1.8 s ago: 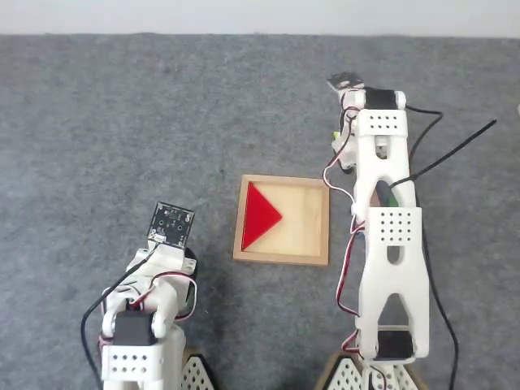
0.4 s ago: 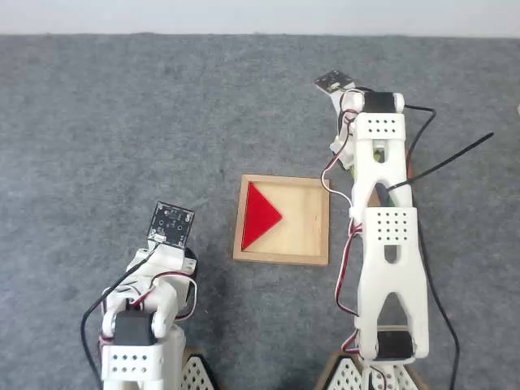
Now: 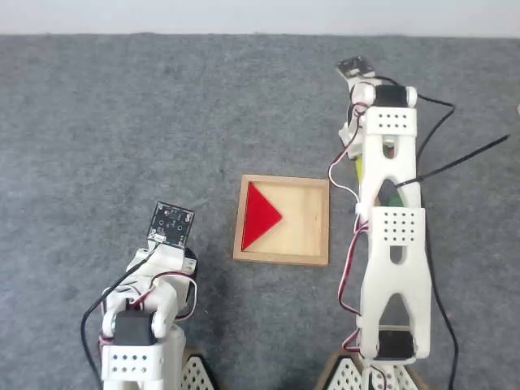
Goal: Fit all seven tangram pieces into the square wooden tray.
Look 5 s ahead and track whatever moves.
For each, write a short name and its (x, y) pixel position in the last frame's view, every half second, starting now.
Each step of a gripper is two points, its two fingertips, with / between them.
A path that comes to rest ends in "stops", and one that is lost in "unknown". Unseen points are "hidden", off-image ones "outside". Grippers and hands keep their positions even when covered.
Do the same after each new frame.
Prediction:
large yellow triangle: (367, 158) (367, 158) hidden hidden (340, 154) stops
right gripper: (357, 158)/(385, 148) (354, 171)/(381, 161) (348, 171)/(374, 162) (330, 168)/(356, 156) (332, 165)/(357, 150) (333, 165)/(358, 149) (334, 167)/(358, 152) (335, 167)/(359, 151) (336, 166)/(360, 150) stops

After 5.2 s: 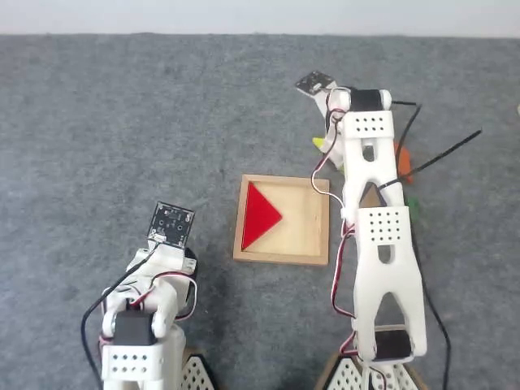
large yellow triangle: (344, 156) (344, 149) (345, 152) (345, 152) (345, 152) (345, 152) (348, 159) (350, 165) (352, 165) (354, 162) (356, 160)
right gripper: (340, 163)/(364, 148) (336, 155)/(362, 141) (339, 163)/(364, 148) (339, 167)/(364, 150) (338, 165)/(363, 149) (339, 163)/(363, 146) (338, 168)/(362, 151) (337, 174)/(361, 157) (340, 175)/(363, 157) (344, 175)/(365, 156) (348, 175)/(367, 155)

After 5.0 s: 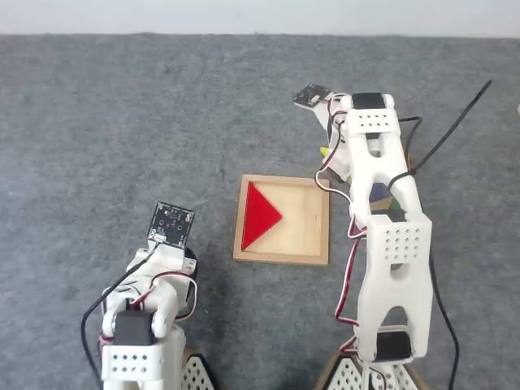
large yellow triangle: (356, 160) (358, 160) (361, 161) (365, 162) (369, 164) (381, 160) (377, 156) (306, 180) (290, 200) (285, 203) (280, 206)
right gripper: (348, 175)/(367, 155) (354, 177)/(373, 155) (356, 178)/(375, 155) (358, 178)/(377, 156) (360, 179)/(378, 156) (373, 171)/(393, 151) (366, 162)/(388, 147) (297, 190)/(318, 173) (284, 212)/(296, 188) (280, 199)/(296, 178) (277, 186)/(297, 168)

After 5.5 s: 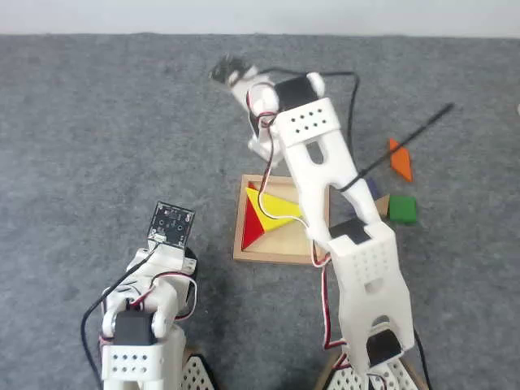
large yellow triangle: (275, 210) (275, 210) (275, 210) (275, 208) (275, 206) (277, 206) (279, 205) (282, 199) (281, 192) stops
right gripper: (274, 173)/(297, 158) (278, 168)/(288, 162) (290, 222)/(297, 218) (289, 219)/(296, 215) (293, 214)/(301, 211) (299, 222)/(306, 219) (299, 232)/(306, 229) (304, 224)/(311, 221) (307, 211)/(315, 209) (343, 204)/(351, 202) (371, 178)/(385, 175)

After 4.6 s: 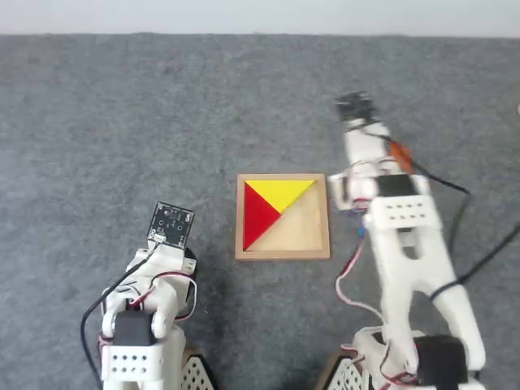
orange parallelogram: (401, 160) hidden (402, 161) (416, 164) (436, 179) (442, 191) (443, 192) (445, 193) (449, 194) (442, 190) (432, 183)
right gripper: (352, 203)/(360, 202) (375, 171)/(391, 168) (390, 163)/(415, 160) (407, 162)/(428, 162) (430, 171)/(448, 176) (436, 181)/(454, 189) (432, 182)/(452, 194) (431, 183)/(451, 198) (443, 186)/(458, 200) (435, 183)/(451, 195) (425, 178)/(442, 186)

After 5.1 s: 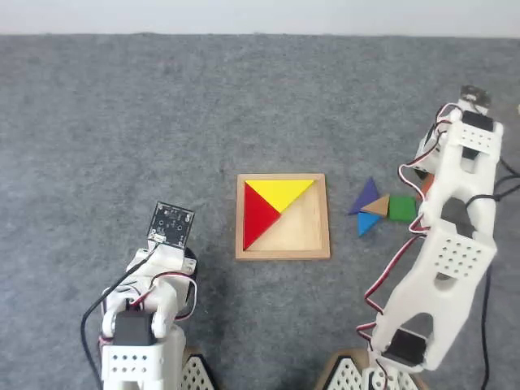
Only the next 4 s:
orange parallelogram: (430, 182) (432, 185) (419, 185) (382, 193) (340, 204) (307, 213) (310, 213) (313, 212) (315, 212)
green square: (402, 209) (402, 209) (392, 209) hidden hidden hidden hidden hidden (392, 209)
right gripper: (423, 176)/(440, 184) (425, 178)/(442, 187) (412, 179)/(429, 187) (374, 188)/(392, 193) (331, 200)/(350, 201) (297, 210)/(316, 207) stops

